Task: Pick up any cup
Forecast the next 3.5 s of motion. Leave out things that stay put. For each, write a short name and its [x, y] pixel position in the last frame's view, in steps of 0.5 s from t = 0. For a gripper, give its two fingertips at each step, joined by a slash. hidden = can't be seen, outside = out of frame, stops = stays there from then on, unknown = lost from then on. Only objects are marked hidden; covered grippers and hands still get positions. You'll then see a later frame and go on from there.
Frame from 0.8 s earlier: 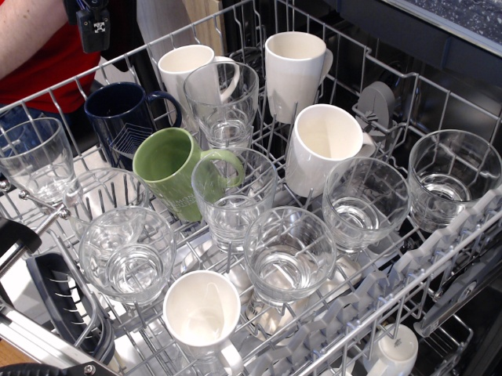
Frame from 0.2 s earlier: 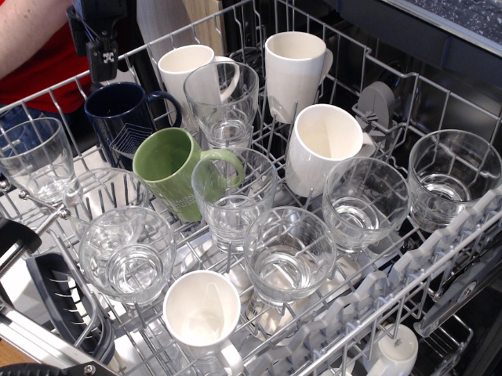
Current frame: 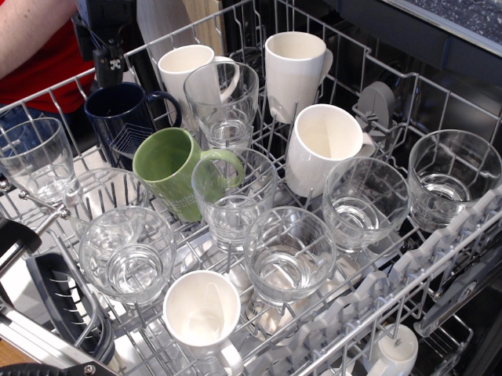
dark blue mug: [129, 125] [129, 125] [129, 125] [129, 125] [131, 126] [133, 125] [127, 104] [118, 67]
black robot gripper: [111, 85]/[89, 60] [126, 113]/[103, 89] [138, 134]/[115, 112] [144, 139]/[128, 122] [144, 138]/[134, 127] [144, 137]/[137, 128] [138, 113]/[131, 105] [129, 73]/[123, 65]

